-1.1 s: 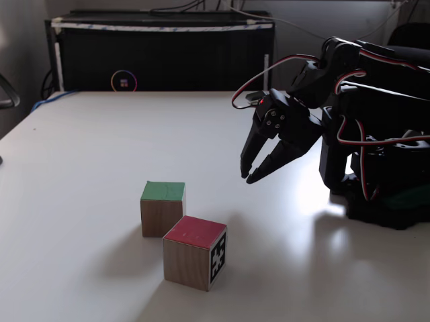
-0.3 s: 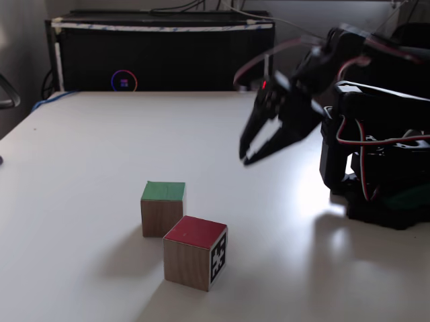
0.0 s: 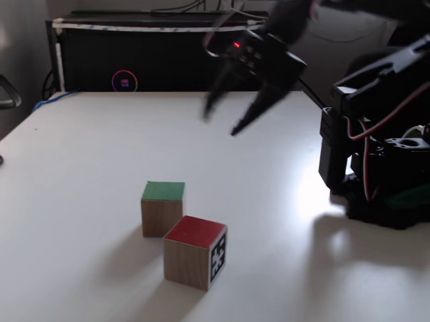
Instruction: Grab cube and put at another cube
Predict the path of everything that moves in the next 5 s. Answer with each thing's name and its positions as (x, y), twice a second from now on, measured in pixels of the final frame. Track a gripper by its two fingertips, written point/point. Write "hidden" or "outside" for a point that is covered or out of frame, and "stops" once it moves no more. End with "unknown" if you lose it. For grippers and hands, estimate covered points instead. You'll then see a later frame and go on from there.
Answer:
green-topped wooden cube: (163, 209) (163, 209) (163, 209) (163, 209) (163, 209) (161, 198) (159, 188) (193, 151) (199, 186) (196, 199) (195, 203)
gripper: (230, 137)/(207, 126) (219, 138)/(161, 128) (209, 164)/(146, 162) (196, 195)/(136, 196) (199, 216)/(139, 219) (192, 216)/(153, 217) (177, 196)/(142, 192) (215, 162)/(171, 155) (222, 196)/(178, 195) (218, 206)/(174, 205) (220, 216)/(173, 217)

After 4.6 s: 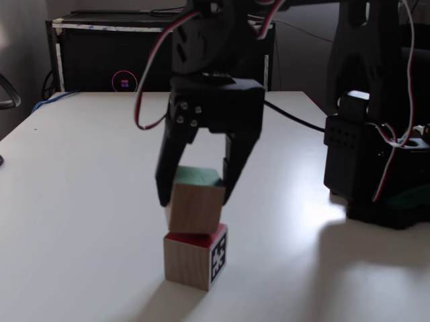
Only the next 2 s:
green-topped wooden cube: (195, 200) (195, 203) (195, 207) stops
gripper: (217, 207)/(174, 207) (220, 218)/(167, 219) (223, 193)/(147, 194) (241, 31)/outside (239, 168)/(224, 157)

